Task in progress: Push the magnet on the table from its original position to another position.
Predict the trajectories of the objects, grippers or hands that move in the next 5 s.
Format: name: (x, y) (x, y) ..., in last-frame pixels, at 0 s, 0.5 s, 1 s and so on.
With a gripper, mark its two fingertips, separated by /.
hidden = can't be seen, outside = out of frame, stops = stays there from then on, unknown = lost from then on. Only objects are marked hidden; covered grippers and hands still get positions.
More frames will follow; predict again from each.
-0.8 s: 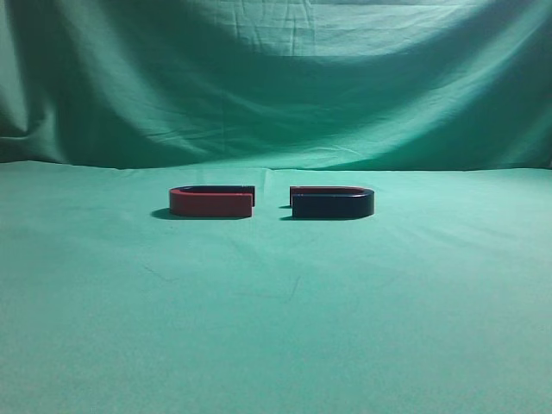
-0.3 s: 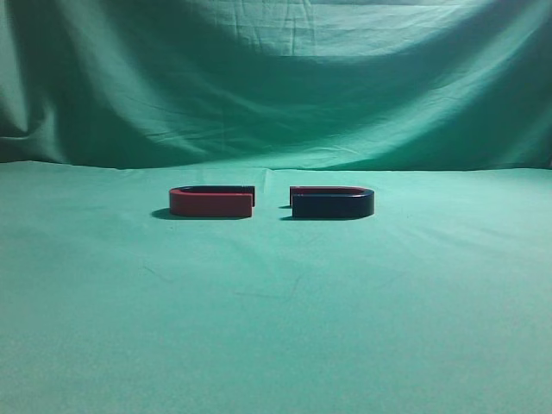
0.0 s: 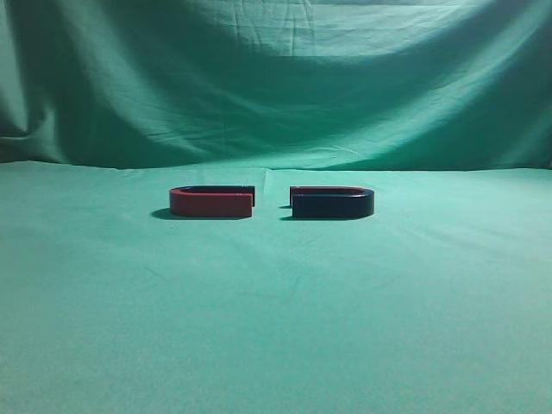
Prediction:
black and red horseshoe magnet: (331, 202) (331, 202) (331, 202) (331, 202) (331, 202) (331, 202) (331, 202) (330, 202) (308, 202) (293, 202) (293, 202)
robot's right gripper: outside outside outside outside (478, 189)/(478, 189) (411, 182)/(411, 182) (385, 192)/(385, 192) (371, 193)/(371, 193) (340, 193)/(340, 193) (356, 150)/(356, 150) (395, 67)/(395, 67)

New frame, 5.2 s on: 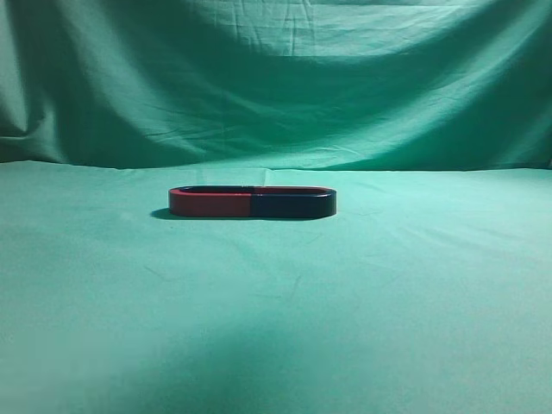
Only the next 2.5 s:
robot's right gripper: (444, 66)/(444, 66) (543, 153)/(543, 153) outside outside outside outside

